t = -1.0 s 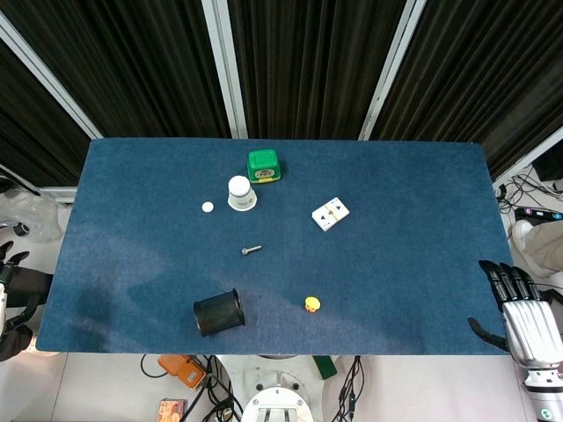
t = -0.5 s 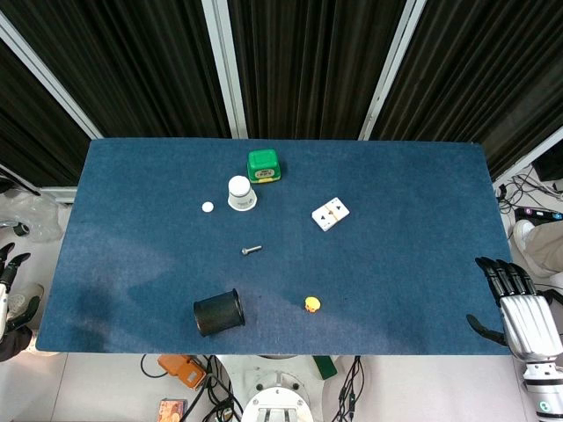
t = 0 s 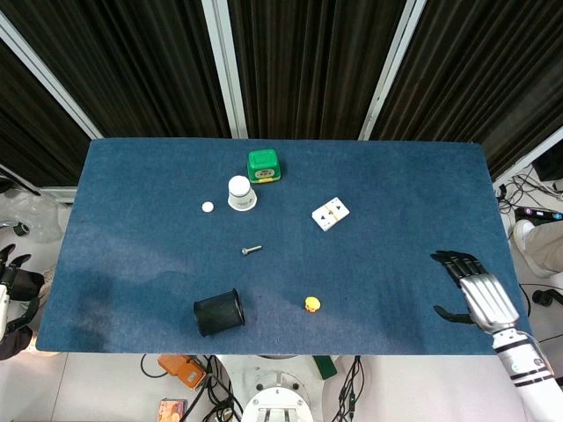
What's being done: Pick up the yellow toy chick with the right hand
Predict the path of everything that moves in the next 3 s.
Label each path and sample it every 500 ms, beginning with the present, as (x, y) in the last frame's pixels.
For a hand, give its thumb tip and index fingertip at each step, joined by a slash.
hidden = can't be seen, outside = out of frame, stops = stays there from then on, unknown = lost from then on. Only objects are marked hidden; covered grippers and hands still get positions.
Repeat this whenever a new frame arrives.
yellow toy chick: (312, 304) (312, 304) (312, 304) (312, 304) (312, 304) (318, 288) (336, 256)
right robot hand: (435, 307)/(432, 255) (369, 309)/(353, 275) (335, 305)/(320, 280) (322, 311)/(306, 287) (317, 315)/(305, 296) (319, 297)/(312, 281) (334, 266)/(331, 249)

